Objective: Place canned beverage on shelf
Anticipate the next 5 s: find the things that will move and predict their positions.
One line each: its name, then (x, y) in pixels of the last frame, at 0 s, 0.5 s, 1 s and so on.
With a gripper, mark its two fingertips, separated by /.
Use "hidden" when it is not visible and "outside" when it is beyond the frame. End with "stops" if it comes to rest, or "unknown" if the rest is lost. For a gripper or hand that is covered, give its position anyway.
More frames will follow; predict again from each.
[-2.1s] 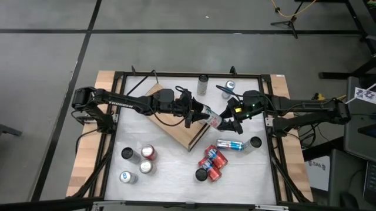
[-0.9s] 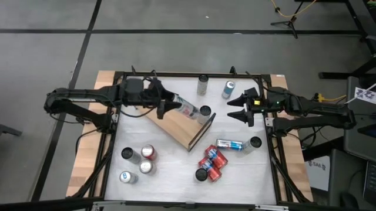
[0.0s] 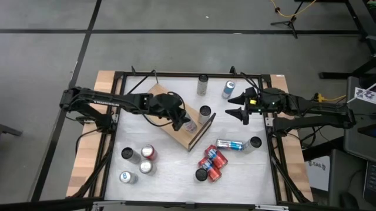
clear bottle with black cap: (188, 123) (190, 125) (192, 123) (195, 121) (197, 121) (197, 121) (197, 122) stops
robot's left gripper: (186, 112)/(190, 119) (187, 114)/(191, 121) (190, 111)/(194, 118) (194, 116)/(198, 124) (195, 116)/(199, 124) (195, 116)/(199, 125) (196, 115)/(201, 125) (199, 114)/(204, 125) (198, 110)/(204, 121) (198, 108)/(203, 119) (199, 111)/(203, 123)

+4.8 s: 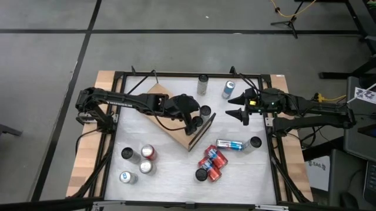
robot's left gripper: (199, 110)/(203, 122) (196, 110)/(200, 122) (175, 113)/(181, 123) (174, 112)/(181, 123) (194, 113)/(198, 126) (197, 113)/(201, 126) (197, 115)/(201, 127) (196, 115)/(200, 127) stops

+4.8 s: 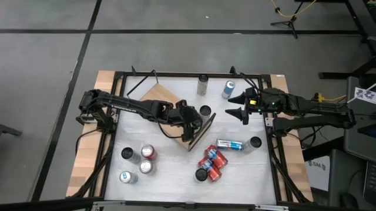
robot's left gripper: (195, 116)/(197, 127) (196, 116)/(197, 127) (196, 116)/(196, 128) (196, 115)/(196, 127) (196, 115)/(196, 127) (196, 115)/(197, 127) (196, 115)/(197, 127) (196, 115)/(197, 128) (193, 115)/(194, 129) (180, 114)/(181, 128) (154, 130)/(154, 144)

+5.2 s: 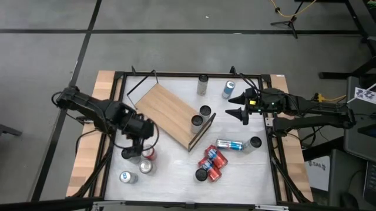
clear bottle with black cap: (131, 155) (131, 155) (131, 155) (131, 155) (131, 155) (131, 155) (132, 155) (138, 152) (143, 143) (146, 133) (159, 123)
robot's left gripper: (144, 135)/(143, 150) (132, 144)/(128, 160) (128, 148)/(124, 164) (127, 147)/(123, 162) (131, 149)/(126, 163) (132, 148)/(128, 163) (130, 151)/(128, 161) (130, 150)/(130, 160) (127, 139)/(129, 149) (139, 126)/(143, 134) (152, 115)/(158, 121)

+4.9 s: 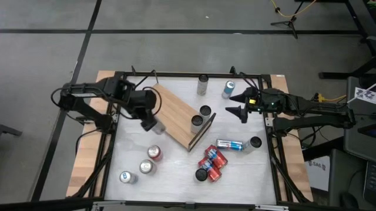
clear bottle with black cap: (155, 124) (174, 121) stops
robot's left gripper: (148, 116)/(153, 123) (166, 114)/(173, 120) (169, 116)/(176, 121) (165, 115)/(173, 121) (165, 116)/(174, 122) (166, 116)/(175, 122) (166, 116)/(175, 122) (167, 115)/(175, 122) stops
robot's right gripper: (225, 108)/(229, 99) (226, 106)/(230, 96) (221, 109)/(226, 98) (218, 111)/(223, 100) stops

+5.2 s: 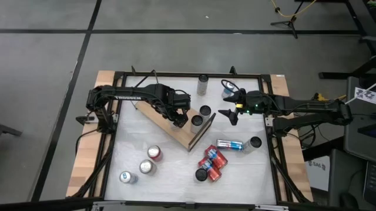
clear bottle with black cap: (176, 123) (176, 123) (176, 122) (176, 122) (176, 121) (175, 122) (174, 122) (174, 123) (175, 124) (177, 125) (182, 127)
robot's left gripper: (167, 115)/(178, 123) (167, 115)/(178, 123) (169, 113)/(180, 121) (173, 111)/(184, 119) (173, 108)/(183, 117) (171, 110)/(179, 121) (169, 113)/(173, 126) (171, 113)/(175, 126) (174, 113)/(178, 126) (174, 117)/(179, 124) (178, 121)/(185, 126)

